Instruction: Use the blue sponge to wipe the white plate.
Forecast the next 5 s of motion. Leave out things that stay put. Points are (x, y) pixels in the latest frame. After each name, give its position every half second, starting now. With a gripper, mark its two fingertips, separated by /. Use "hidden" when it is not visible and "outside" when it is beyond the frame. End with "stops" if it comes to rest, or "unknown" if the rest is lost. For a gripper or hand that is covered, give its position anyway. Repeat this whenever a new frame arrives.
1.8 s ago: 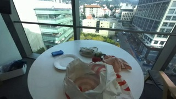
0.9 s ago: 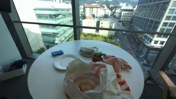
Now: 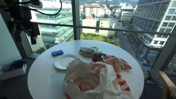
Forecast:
blue sponge: (57, 53) (57, 53) (57, 53) (57, 53) (57, 53) (57, 53) (57, 53) (57, 53) (57, 53) (61, 49) (64, 49)
gripper: (34, 44)/(20, 42) (40, 44)/(30, 43) (39, 43)/(30, 42) (39, 48)/(32, 44) (49, 47)/(44, 44) (55, 50)/(52, 47) (58, 52)/(55, 50) (58, 54)/(55, 51) (57, 54)/(55, 52) (58, 49)/(57, 48) (65, 48)/(64, 48)

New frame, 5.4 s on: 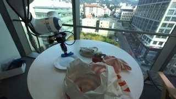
blue sponge: (67, 54) (66, 58) (63, 59) (65, 59) (73, 60) (66, 59) (62, 59) hidden hidden hidden (61, 60)
gripper: (66, 55)/(66, 54) (65, 60)/(65, 60) (60, 59)/(60, 58) (62, 59)/(61, 58) (75, 62)/(74, 61) (66, 60)/(65, 59) (58, 58)/(57, 58) (72, 62)/(72, 62) (70, 62)/(70, 62) (60, 60)/(59, 60) (60, 59)/(58, 57)

